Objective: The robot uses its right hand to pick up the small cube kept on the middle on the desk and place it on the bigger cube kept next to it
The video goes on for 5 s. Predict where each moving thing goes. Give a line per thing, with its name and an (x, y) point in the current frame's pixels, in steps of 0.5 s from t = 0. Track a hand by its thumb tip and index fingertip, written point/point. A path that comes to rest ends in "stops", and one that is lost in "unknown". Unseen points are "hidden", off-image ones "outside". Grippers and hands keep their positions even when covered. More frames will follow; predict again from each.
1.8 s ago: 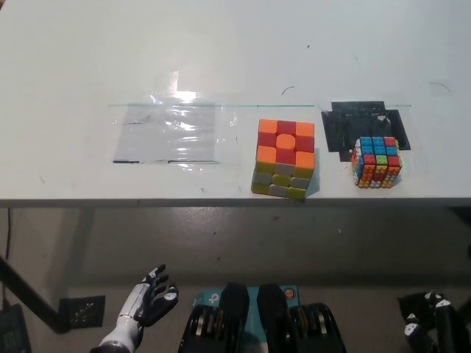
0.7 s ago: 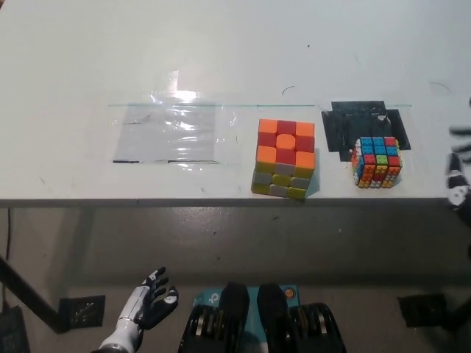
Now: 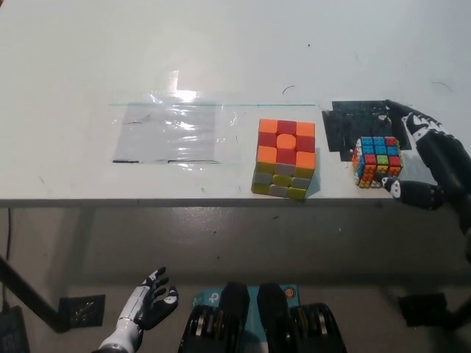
small multicolored puzzle cube: (377, 162) (377, 162) (377, 162) (376, 155) (379, 142) (376, 146) (377, 150) (375, 151) (375, 151) (369, 141) (354, 113)
left robot hand: (174, 288)/(164, 268) (173, 288)/(164, 269) (173, 287)/(165, 268) (174, 284)/(165, 265) (175, 281)/(166, 261) (175, 279)/(167, 259) (175, 277)/(167, 257) (175, 277)/(168, 257) (175, 277)/(167, 257) (175, 280)/(167, 259) (174, 283)/(167, 263)
right robot hand: (376, 176)/(386, 102) (358, 158)/(363, 94) (354, 170)/(351, 114) (354, 165)/(347, 117) (354, 152)/(351, 110) (347, 149)/(352, 125) (346, 151)/(351, 135) (344, 149)/(348, 137) (343, 148)/(347, 136) (336, 138)/(340, 126) (318, 101)/(324, 100)

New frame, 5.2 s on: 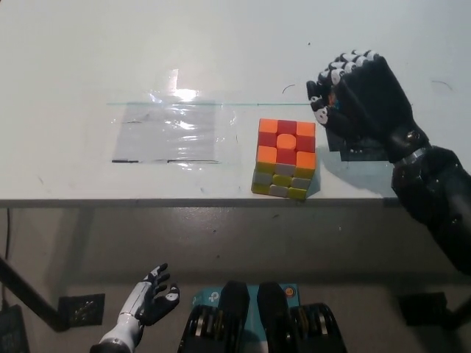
small multicolored puzzle cube: (347, 100) (313, 97) (305, 120) (303, 126) (285, 130) (276, 132) (287, 127) stops
right robot hand: (310, 83)/(317, 88) (272, 82)/(280, 85) (267, 104)/(274, 107) (266, 110)/(273, 113) (245, 116)/(254, 121) (230, 124)/(238, 126) (246, 124)/(235, 97) (243, 133)/(226, 88) (238, 144)/(216, 86) (236, 141)/(208, 82) (223, 137)/(190, 62)

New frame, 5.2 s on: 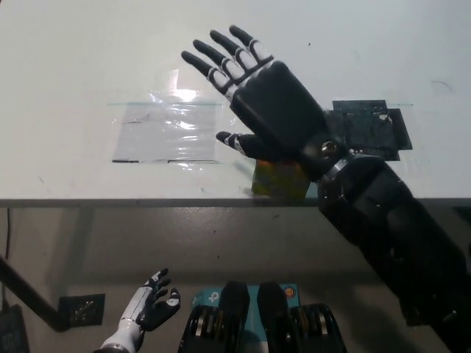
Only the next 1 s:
right robot hand: (218, 135)/(183, 54) (322, 108)/(325, 15) (456, 250)/(456, 238)

